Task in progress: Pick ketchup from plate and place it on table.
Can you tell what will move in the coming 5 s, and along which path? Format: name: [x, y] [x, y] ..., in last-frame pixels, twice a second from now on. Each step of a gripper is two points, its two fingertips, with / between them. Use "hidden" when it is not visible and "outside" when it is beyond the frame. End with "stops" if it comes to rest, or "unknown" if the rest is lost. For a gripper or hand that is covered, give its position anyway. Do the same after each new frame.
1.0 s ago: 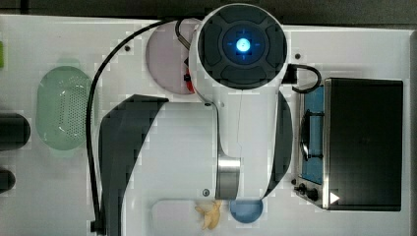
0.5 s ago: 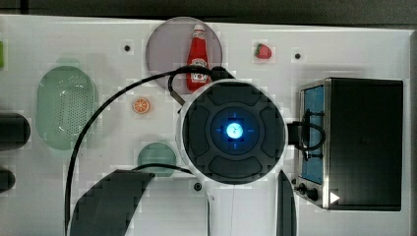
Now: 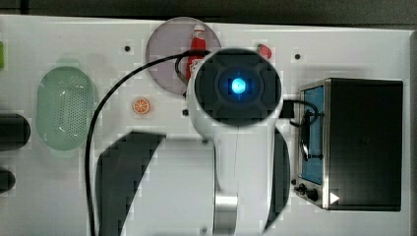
red ketchup bottle: [197, 61] [197, 61] hidden hidden hidden hidden hidden hidden hidden hidden [231, 95]
gripper: [233, 136]/[201, 106] [228, 117]/[199, 95] [221, 101]/[191, 88] [218, 82]/[188, 76] [218, 72]/[190, 68] [213, 68]/[187, 64] [209, 69]/[188, 67] [207, 65]/[189, 63] [212, 69]/[191, 67] [234, 79]/[207, 72] [239, 117]/[217, 110]

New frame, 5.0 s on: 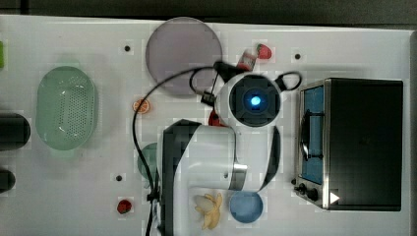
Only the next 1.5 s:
red ketchup bottle: [231, 93] [224, 123] [221, 136] [221, 136]
gripper: [241, 113]/[218, 105] [229, 155]/[211, 149] [232, 146]/[208, 138] [241, 112]/[211, 101]

